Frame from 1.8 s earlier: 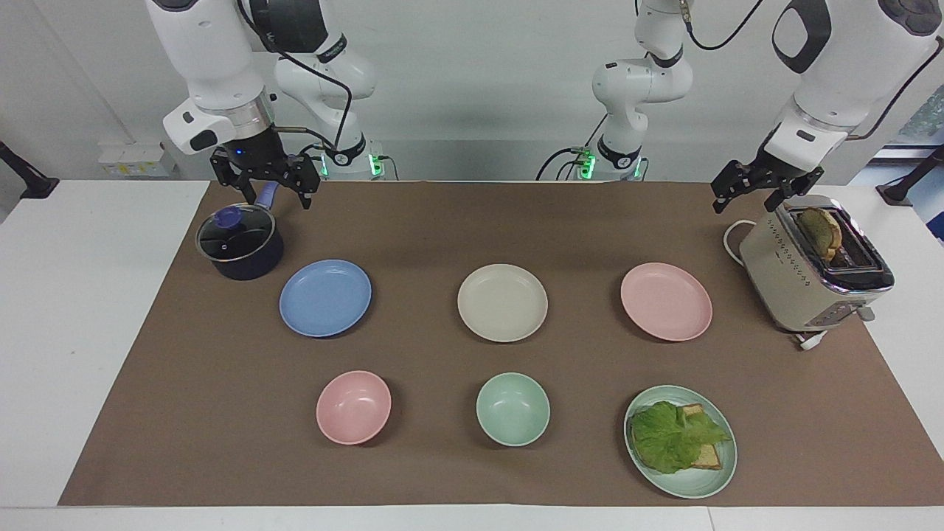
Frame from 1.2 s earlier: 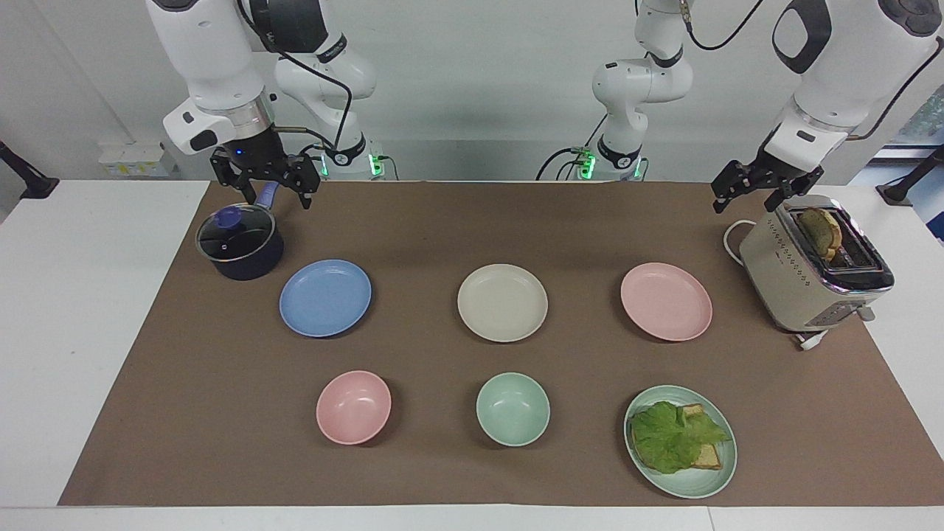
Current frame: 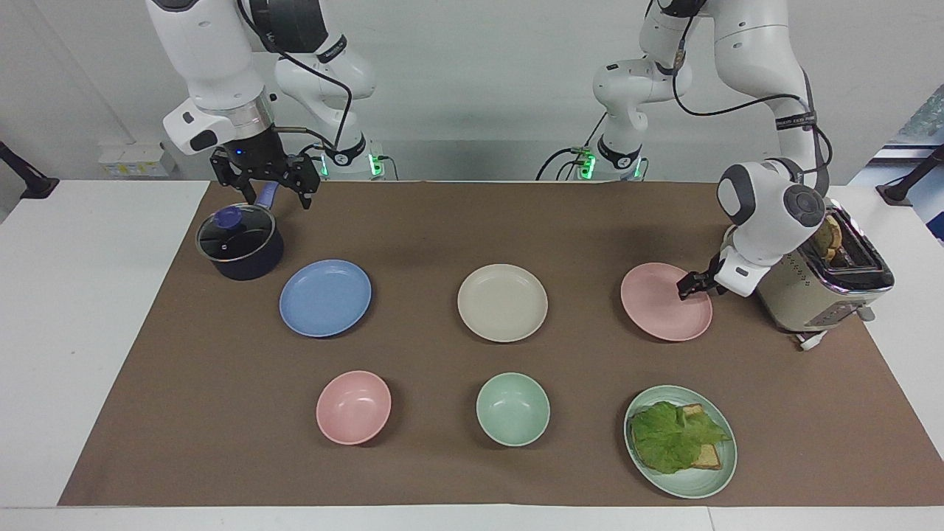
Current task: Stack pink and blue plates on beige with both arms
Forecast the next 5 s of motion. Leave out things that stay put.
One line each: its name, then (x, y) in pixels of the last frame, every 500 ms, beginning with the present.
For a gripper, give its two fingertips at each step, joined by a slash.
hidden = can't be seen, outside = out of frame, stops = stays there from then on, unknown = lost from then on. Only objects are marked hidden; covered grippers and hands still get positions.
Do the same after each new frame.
pink plate: (665, 301) (661, 302) (658, 298) (635, 283) (580, 279) (501, 291) (503, 299) stops
robot's left gripper: (683, 296)/(717, 290) (684, 294)/(699, 290) (695, 283)/(697, 282) (682, 270)/(685, 270) (595, 266)/(597, 266) (540, 277)/(544, 277) (550, 288)/(578, 284) (635, 304)/(672, 299) (708, 261)/(753, 260) (724, 233)/(773, 232) (721, 232)/(770, 230)
robot's right gripper: (254, 200)/(305, 204) (254, 200)/(305, 204) (254, 200)/(305, 204) (253, 200)/(304, 205) (251, 202)/(302, 206) (229, 221)/(279, 224) (235, 253)/(281, 255) (253, 272)/(294, 273) (263, 287)/(295, 287) (275, 293)/(299, 293) (278, 294)/(280, 294)

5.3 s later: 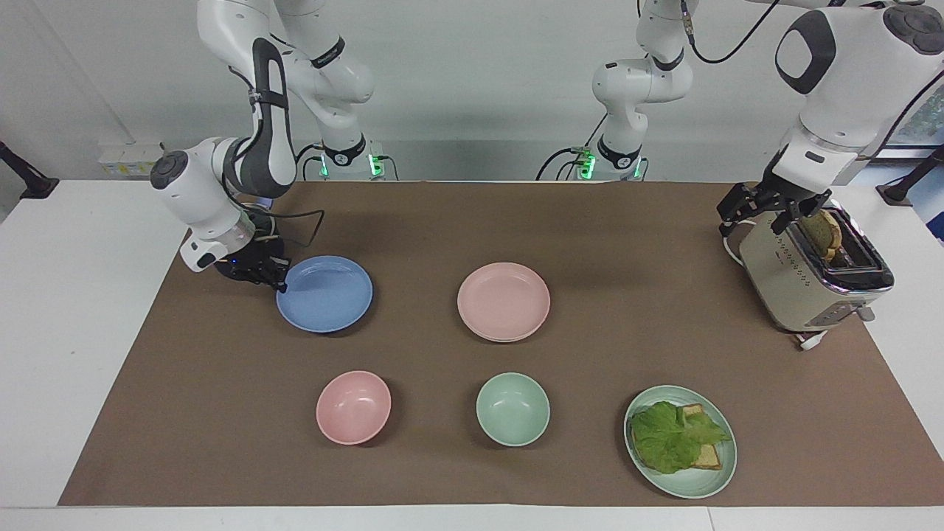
blue plate: (325, 294) (395, 288) (450, 290) (489, 299) (502, 299) stops
robot's right gripper: (280, 290)/(282, 290) (350, 282)/(352, 282) (421, 281)/(423, 281) (453, 288)/(455, 288) (459, 286)/(460, 286) (457, 284)/(465, 285) (436, 275)/(471, 281) (372, 259)/(412, 266) (297, 251)/(341, 257) (245, 226)/(295, 232) (238, 199)/(289, 205)

